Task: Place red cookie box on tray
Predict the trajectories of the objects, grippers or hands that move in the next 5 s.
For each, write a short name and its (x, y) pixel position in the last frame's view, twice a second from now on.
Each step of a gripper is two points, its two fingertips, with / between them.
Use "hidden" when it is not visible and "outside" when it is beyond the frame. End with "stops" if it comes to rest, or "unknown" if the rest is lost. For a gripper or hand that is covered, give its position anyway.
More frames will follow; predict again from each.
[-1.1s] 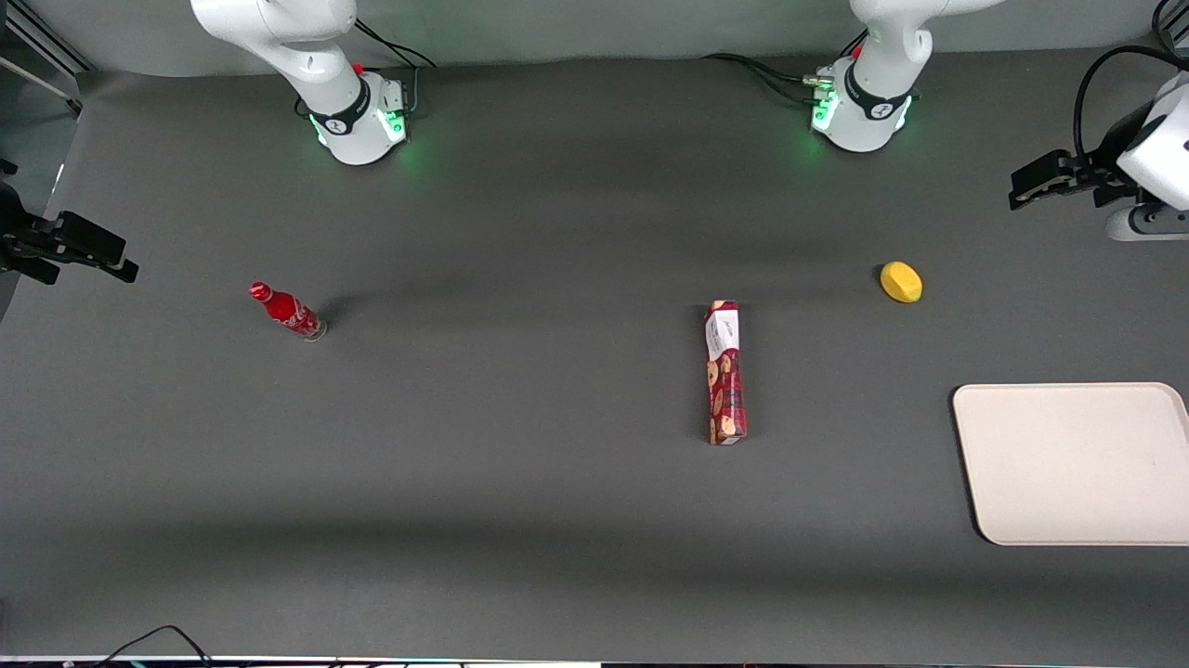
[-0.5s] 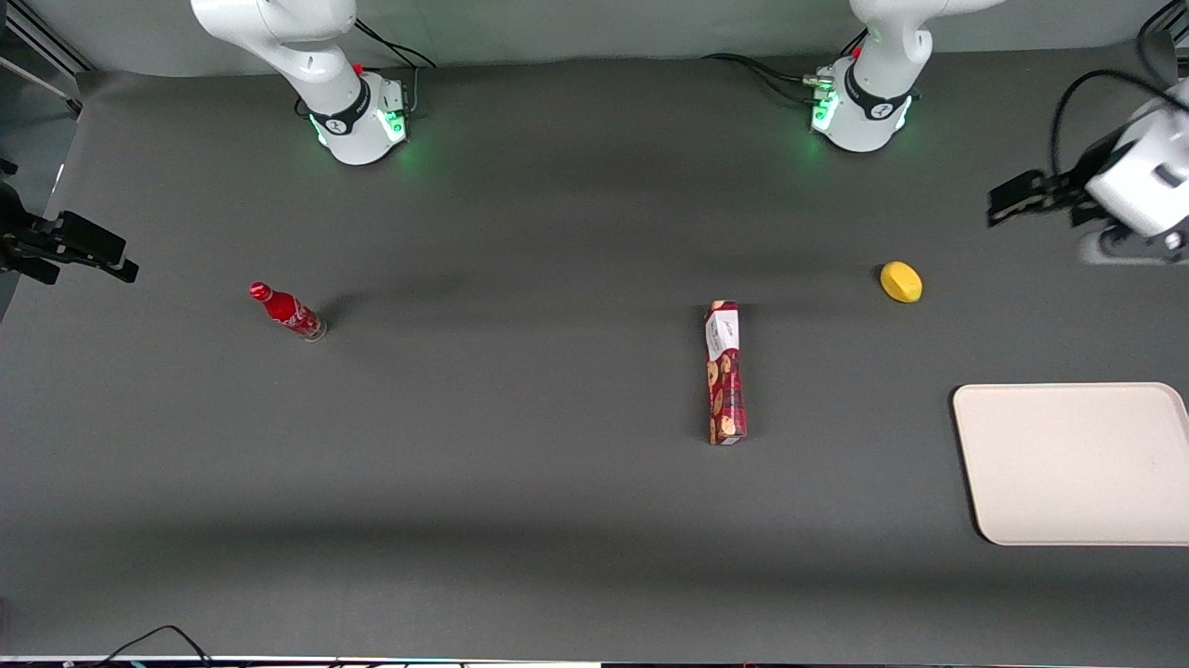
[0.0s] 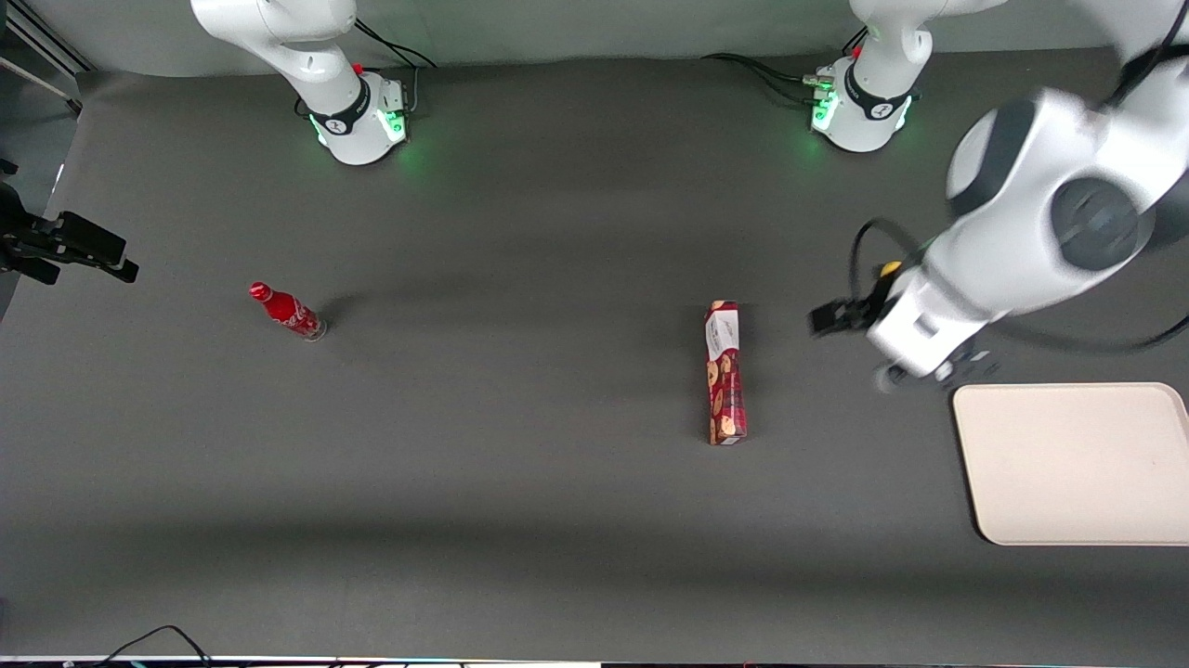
red cookie box: (725, 373) (725, 373) (725, 373) (741, 374) (858, 348) (1100, 301) (1180, 343) (1174, 412) (1170, 434) stops
right gripper: (812, 312)/(814, 332) (719, 379)/(720, 393) (704, 377)/(708, 392) (727, 379)/(733, 394) (848, 359)/(857, 375) outside outside (1168, 420)/(1180, 429) (1156, 440)/(1170, 449) outside outside

